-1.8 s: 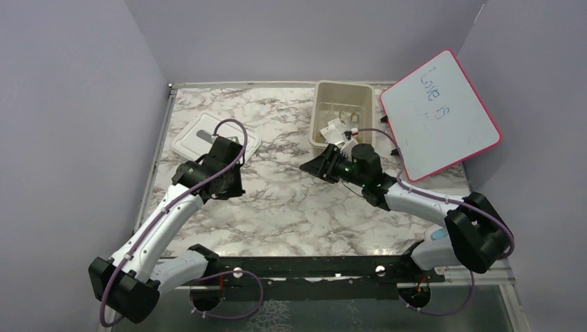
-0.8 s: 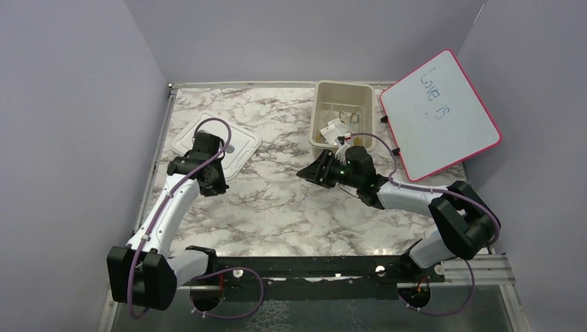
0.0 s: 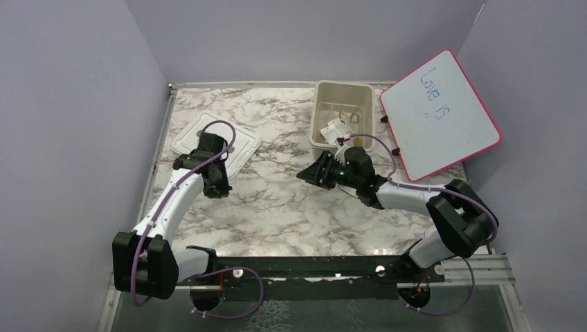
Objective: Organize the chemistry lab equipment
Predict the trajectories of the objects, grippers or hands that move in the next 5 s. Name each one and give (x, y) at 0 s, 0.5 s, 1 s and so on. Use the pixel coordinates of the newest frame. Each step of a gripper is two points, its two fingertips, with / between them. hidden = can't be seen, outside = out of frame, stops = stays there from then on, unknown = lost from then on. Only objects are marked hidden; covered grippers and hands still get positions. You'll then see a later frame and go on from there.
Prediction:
white plastic lid: (216, 145) (216, 145) (216, 145) (216, 145) (216, 145) (231, 148) (254, 153) (258, 155) (258, 155) (258, 150) (258, 141)
robot's left gripper: (223, 195)/(225, 195) (221, 195)/(230, 193) (217, 173)/(233, 170) (218, 150)/(235, 146) (222, 154)/(239, 149) (225, 157)/(241, 152) (227, 162)/(243, 157) (227, 163)/(244, 158) (229, 163)/(246, 158) (225, 161)/(243, 152) (223, 158)/(240, 147)
robot's right gripper: (298, 175)/(306, 179) (299, 176)/(306, 180) (279, 164)/(289, 164) (254, 140)/(267, 138) (252, 139)/(264, 135) (269, 145)/(278, 142) (293, 163)/(298, 161) (282, 148)/(290, 144) (282, 146)/(285, 144) (283, 144)/(285, 143) (283, 124)/(286, 123)

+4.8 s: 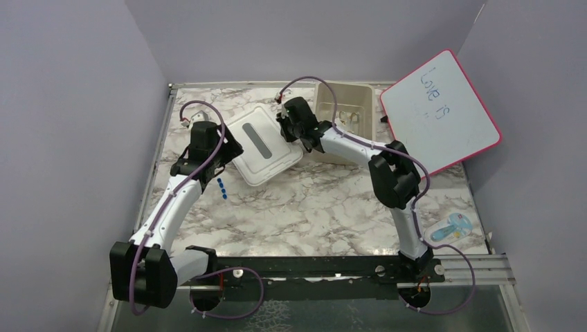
white plastic lid: (259, 144) (257, 136) (256, 128) (257, 119) (284, 106) (322, 94) (347, 105) (349, 106) (347, 108) (344, 113) (342, 112)
robot's left gripper: (221, 156)/(239, 145) (225, 156)/(243, 143) (243, 146)/(252, 136) (251, 134)/(252, 133) (261, 114)/(262, 113) (308, 102)/(309, 101) (334, 108)/(335, 107) (335, 110)/(336, 108) (327, 113)/(332, 108) (306, 110)/(317, 103) (307, 117)/(316, 111)
robot's right gripper: (284, 132)/(286, 131) (284, 123)/(287, 122) (282, 118)/(284, 117) (288, 114)/(292, 114) (317, 102)/(329, 103) (357, 109)/(372, 113) (376, 121)/(390, 127) (374, 128)/(385, 133) (374, 135)/(382, 138) (372, 134)/(379, 136) (369, 131)/(375, 132)

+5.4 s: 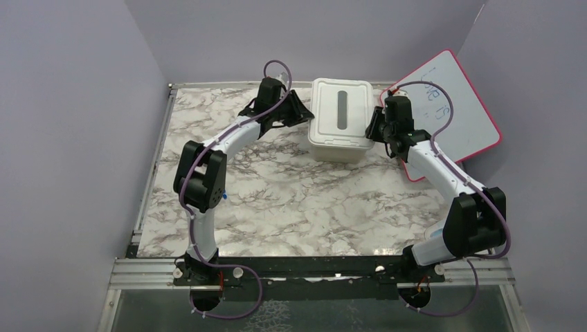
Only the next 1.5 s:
robot's left gripper: (306, 118)/(311, 115) (289, 108)/(306, 105) (226, 130)/(255, 130) (162, 141)/(200, 135)
robot's right gripper: (368, 130)/(376, 132) (373, 119)/(389, 122) (383, 137)/(409, 145) (402, 136)/(430, 144)

